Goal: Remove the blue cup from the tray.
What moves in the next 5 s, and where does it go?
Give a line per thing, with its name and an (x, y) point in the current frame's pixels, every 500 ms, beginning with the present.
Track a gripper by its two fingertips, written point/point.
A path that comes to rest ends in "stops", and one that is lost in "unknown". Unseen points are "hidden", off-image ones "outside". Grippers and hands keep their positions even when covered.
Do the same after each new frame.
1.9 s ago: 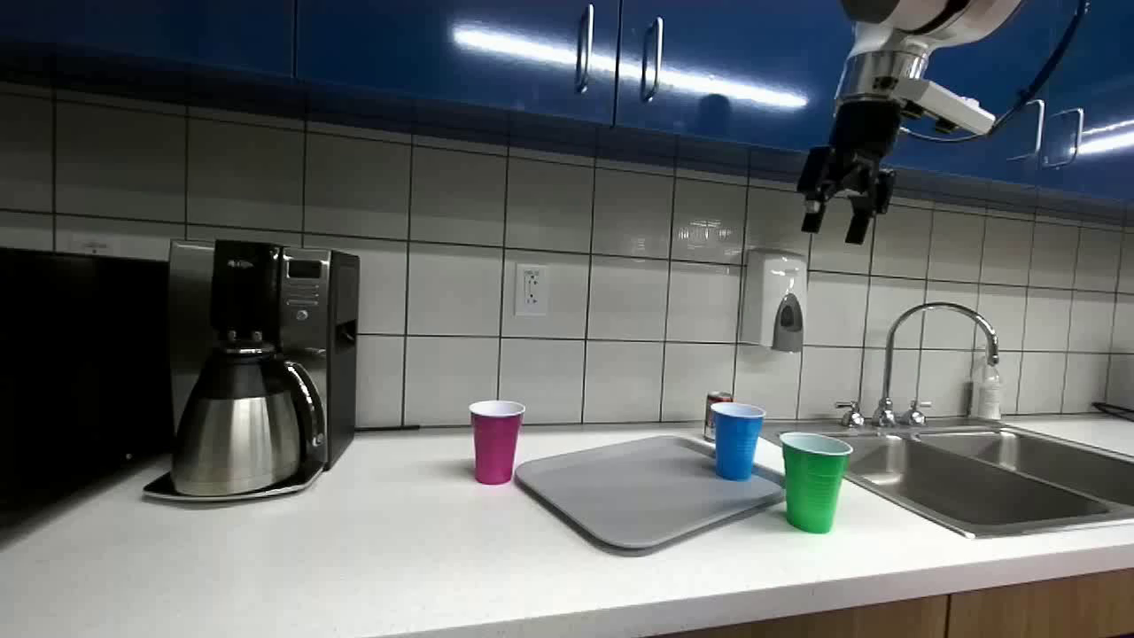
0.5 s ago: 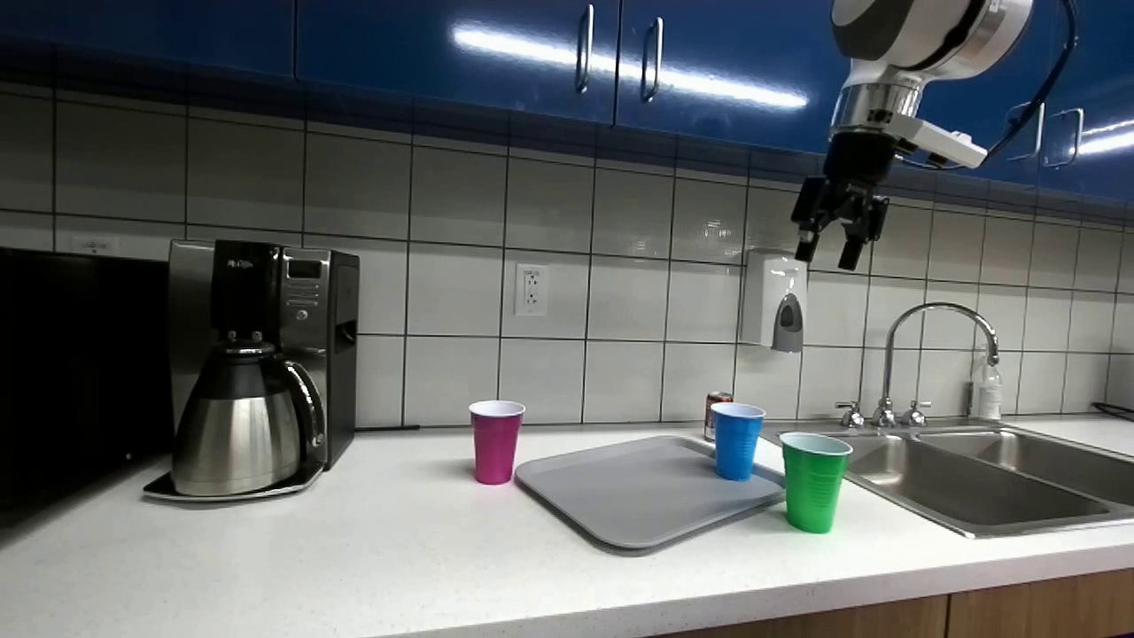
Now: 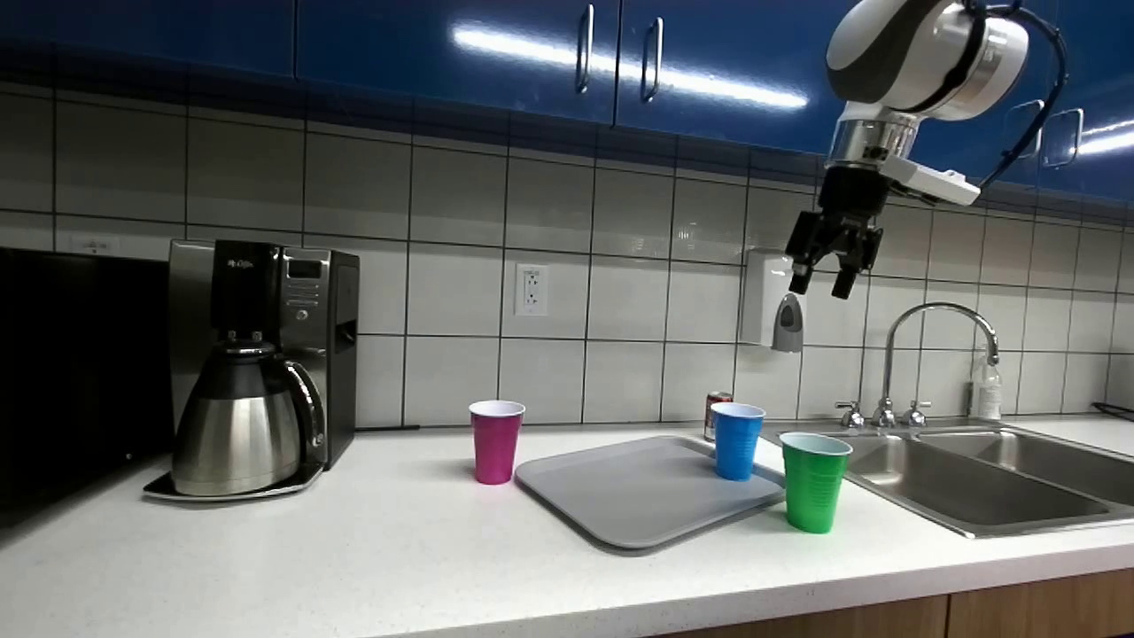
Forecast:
gripper: (837, 297)/(800, 294) (824, 316)/(787, 317) (807, 338)/(771, 342) (788, 357)/(752, 362) (765, 368)/(731, 373) (744, 381)/(712, 387) (729, 397)/(698, 403) (724, 409)/(693, 414) (726, 417)/(695, 423) (718, 424)/(700, 428) (711, 423)/(710, 423)

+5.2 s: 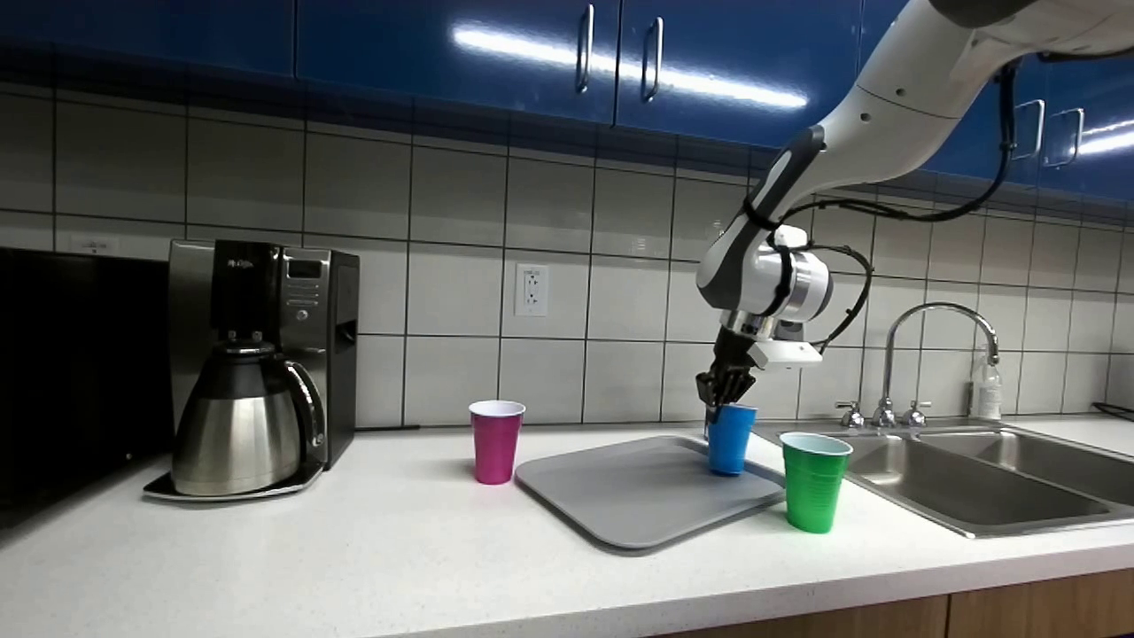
blue plastic cup: (730, 438) (731, 422) (737, 401) (768, 399) (797, 402) (813, 417) (819, 433) (820, 441) stops
gripper: (713, 421)/(711, 422) (714, 406)/(712, 406) (722, 384)/(721, 384) (750, 380)/(749, 380) (780, 384)/(779, 384) (794, 400)/(793, 401) (800, 420)/(799, 420) (802, 431)/(800, 431) (808, 429)/(797, 432) (820, 416)/(791, 423) (821, 391)/(790, 399)

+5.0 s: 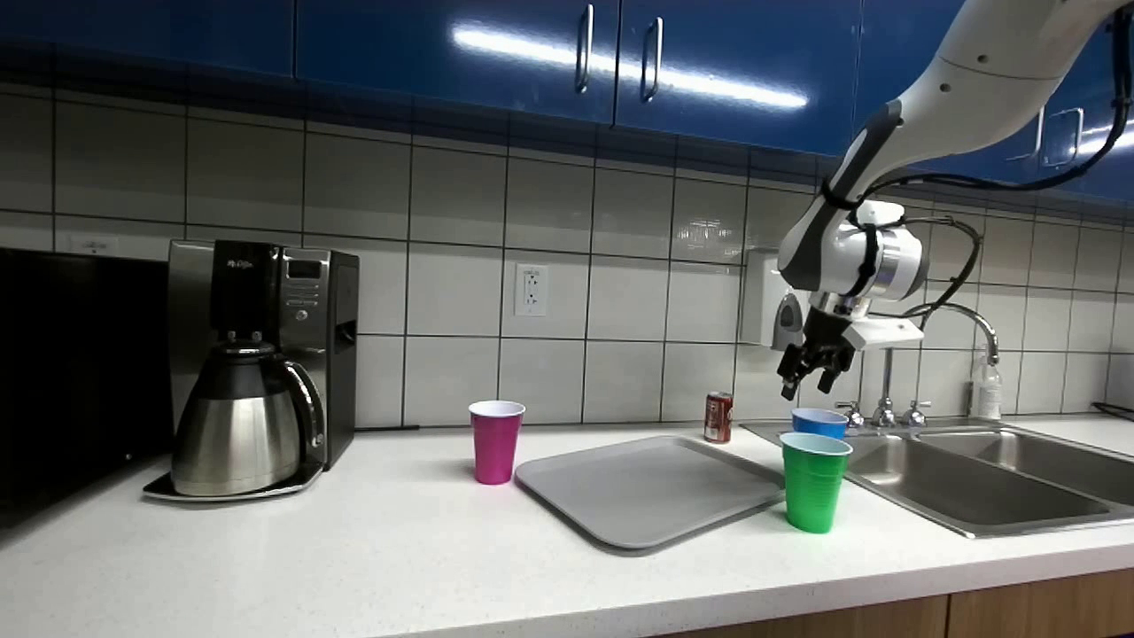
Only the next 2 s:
gripper: (821, 391)/(790, 399) (819, 374)/(787, 383) (810, 368)/(778, 377) stops

